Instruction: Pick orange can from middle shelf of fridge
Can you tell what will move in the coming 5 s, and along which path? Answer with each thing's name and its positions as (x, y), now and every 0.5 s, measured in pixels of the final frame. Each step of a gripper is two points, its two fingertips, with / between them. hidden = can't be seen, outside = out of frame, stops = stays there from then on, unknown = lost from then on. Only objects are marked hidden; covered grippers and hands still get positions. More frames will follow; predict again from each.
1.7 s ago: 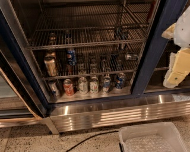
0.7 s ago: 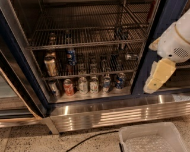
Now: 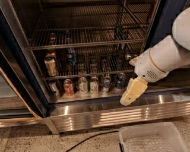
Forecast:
robot gripper: (123, 103)/(129, 62) (119, 105)/(127, 65) (105, 105)/(118, 68) (90, 104)/(106, 70) (81, 101)/(100, 69) (73, 99)/(93, 68) (63, 97)/(87, 68) (54, 95)/(80, 68) (46, 91)/(72, 66) (45, 91)/(72, 66) (43, 89)/(71, 65)

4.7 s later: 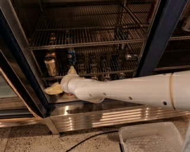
robot gripper: (45, 91)/(72, 66) (43, 88)/(71, 65) (41, 85)/(70, 64) (39, 81)/(69, 62) (37, 80)/(68, 61) (37, 77)/(67, 59) (37, 76)/(67, 57) (36, 74)/(66, 56) (37, 71)/(64, 56) (38, 70)/(62, 57) (39, 69)/(60, 57)

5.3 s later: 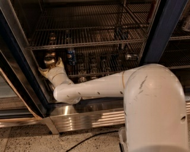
orange can: (51, 66) (51, 66) (51, 66) (51, 66) (52, 67) (53, 66) (53, 64) (54, 61) (60, 61) (65, 64) (64, 66)
robot gripper: (39, 68)/(59, 57) (40, 67)/(58, 58) (41, 66)/(57, 59) (43, 66)/(57, 59) (44, 66)/(58, 59) (45, 65)/(59, 59) (44, 62)/(58, 56) (44, 60)/(59, 54) (51, 60)/(65, 54) (57, 63)/(69, 57) (56, 66)/(68, 60)

